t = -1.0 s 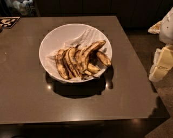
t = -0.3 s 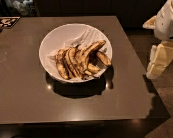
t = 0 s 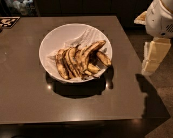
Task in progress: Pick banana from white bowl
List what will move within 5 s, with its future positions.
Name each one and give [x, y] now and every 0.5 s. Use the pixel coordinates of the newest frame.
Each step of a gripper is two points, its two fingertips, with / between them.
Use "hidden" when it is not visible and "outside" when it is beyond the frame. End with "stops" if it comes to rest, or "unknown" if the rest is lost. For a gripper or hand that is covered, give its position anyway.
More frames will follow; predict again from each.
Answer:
robot gripper: [145, 73]/[135, 22] [141, 71]/[130, 21] [130, 66]/[116, 16] [121, 63]/[103, 16] [116, 63]/[97, 19] [111, 62]/[91, 24] [103, 59]/[87, 32] [100, 60]/[85, 36] [96, 60]/[84, 42] [94, 61]/[82, 45] [93, 63]/[81, 48]

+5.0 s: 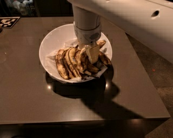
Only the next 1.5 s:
overripe spotted banana: [89, 55] [89, 55] [88, 54] [93, 53]
robot gripper: [93, 63]/[81, 48] [92, 62]/[83, 51] [91, 60]/[84, 53] [95, 58]/[89, 49]

